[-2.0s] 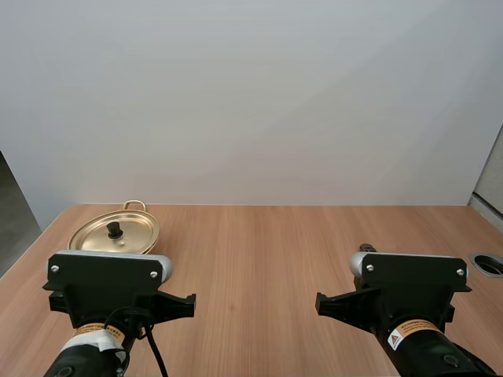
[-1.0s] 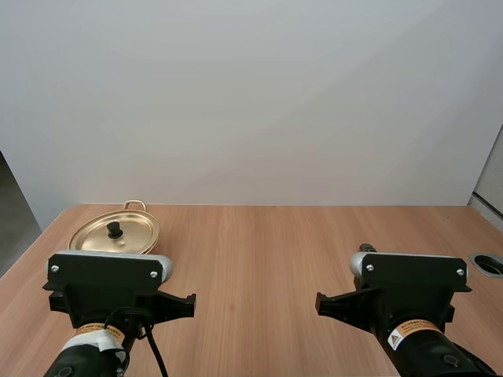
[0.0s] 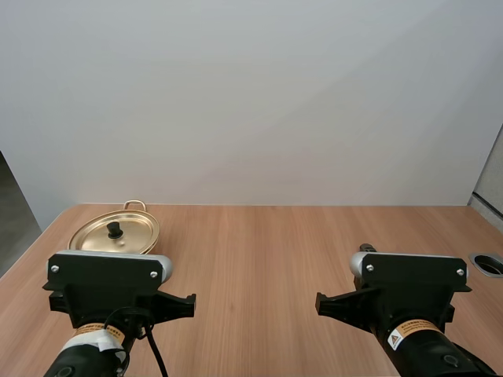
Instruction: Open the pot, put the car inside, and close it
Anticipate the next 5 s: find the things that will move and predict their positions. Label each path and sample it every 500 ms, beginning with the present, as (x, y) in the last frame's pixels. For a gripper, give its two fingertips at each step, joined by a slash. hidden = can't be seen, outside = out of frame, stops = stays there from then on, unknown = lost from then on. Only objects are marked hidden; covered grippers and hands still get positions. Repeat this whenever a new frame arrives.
robot's left gripper: (148, 268)/(148, 268) (148, 267)/(148, 267) (148, 266)/(148, 266) (147, 262)/(147, 262) (125, 179)/(125, 179) (104, 125)/(104, 125) (88, 105)/(88, 105) (81, 162)/(126, 177) (84, 175)/(132, 183) (102, 194)/(146, 195) (106, 216)/(146, 219)
robot's right gripper: (363, 279)/(363, 279) (363, 279)/(363, 279) (362, 279)/(362, 279) (375, 272)/(375, 272) (360, 215)/(360, 215) (385, 141)/(385, 141) (395, 124)/(395, 124) (381, 175)/(422, 159) (375, 180)/(417, 165) (382, 185)/(424, 169) (389, 185)/(431, 167)

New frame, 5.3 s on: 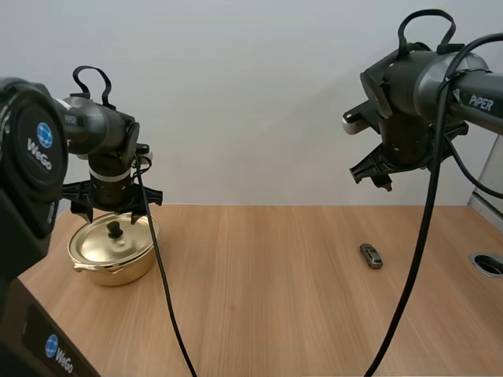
gold lid with black knob: (114, 236) (114, 236) (116, 235) (121, 235) (122, 224) (106, 175) (81, 136) (72, 134) (66, 137) (67, 142) (63, 142)
dark gray toy car: (371, 256) (371, 256) (371, 256) (371, 256) (371, 256) (371, 256) (371, 256) (371, 256) (371, 256) (371, 256) (360, 248)
robot's left gripper: (97, 217)/(137, 219) (104, 213)/(144, 215) (101, 231)/(140, 233) (125, 232)/(142, 233) (121, 227)/(135, 227) (106, 171)/(123, 172) (74, 121)/(95, 124) (62, 121)/(85, 124) (61, 130)/(84, 132) (60, 135)/(83, 138) (68, 136)/(90, 138)
robot's right gripper: (389, 185)/(431, 167) (394, 192)/(437, 174) (396, 194)/(439, 175) (395, 193)/(439, 175) (395, 194)/(439, 175) (379, 198)/(423, 185) (369, 238)/(408, 230) (363, 239)/(400, 234) (355, 252)/(389, 247) (357, 261)/(391, 257) (372, 267)/(388, 265)

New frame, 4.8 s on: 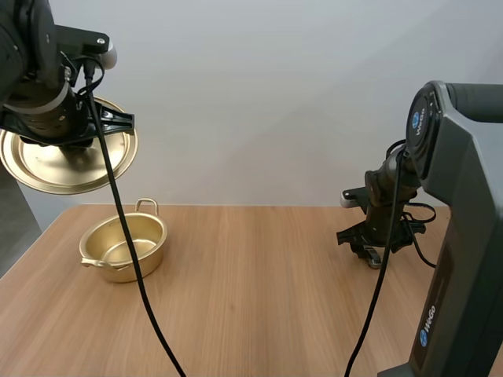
gold lid with black knob: (68, 144) (54, 139) (40, 135) (26, 130) (12, 129) (2, 128) stops
dark gray toy car: (371, 256) (343, 235) (315, 214) (288, 193) (213, 193) (168, 206) (136, 219) (123, 232) (126, 241) stops
robot's left gripper: (64, 136)/(87, 138) (65, 133)/(88, 134) (27, 122)/(56, 125) (7, 124)/(40, 129) outside/(10, 127) outside/(4, 125) outside/(3, 125) outside/(3, 125) outside stops
robot's right gripper: (363, 265)/(397, 261) (371, 266)/(387, 265) (337, 211)/(352, 207) (274, 190)/(289, 186) (201, 180)/(215, 176) (141, 214)/(154, 206) (124, 219)/(137, 211) (110, 234)/(123, 224) (116, 243)/(126, 233) (119, 236)/(130, 226) (114, 242)/(138, 220)

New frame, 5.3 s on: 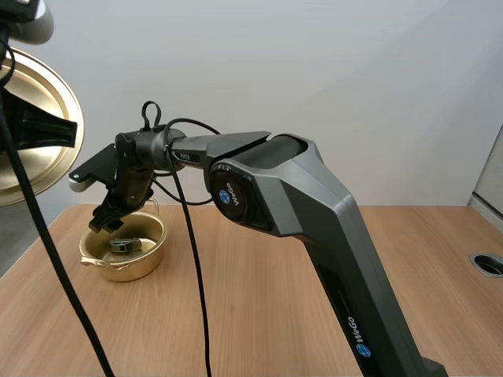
gold lid with black knob: (0, 127) (9, 123) (17, 119) (103, 174) (121, 205) (126, 224) (127, 232) stops
robot's left gripper: outside outside outside/(28, 118) (100, 167)/(118, 171) (122, 203)/(136, 206) (126, 217)/(140, 219) (126, 231)/(141, 232) (125, 229)/(140, 231) (101, 202)/(138, 210) (83, 165)/(121, 179) (78, 158)/(114, 178)
robot's right gripper: (109, 229)/(133, 207) (124, 192)/(135, 181) (214, 130)/(214, 130) (295, 42)/(295, 42) outside outside outside outside outside stops

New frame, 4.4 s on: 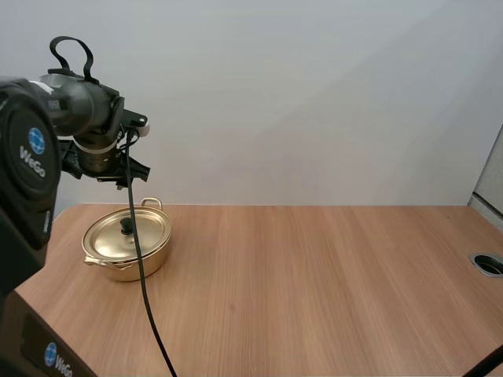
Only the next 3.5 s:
robot's left gripper: (86, 172)/(125, 184) (77, 160)/(114, 178) (99, 156)/(100, 157) (101, 96)/(101, 96) (122, 103)/(122, 103) (130, 198)/(130, 198) (143, 267)/(143, 267) (143, 267)/(143, 267)
robot's right gripper: outside outside outside (393, 65)/(393, 65) (351, 136)/(351, 136) (353, 190)/(353, 190) (365, 236)/(365, 236) (377, 264)/(377, 264)

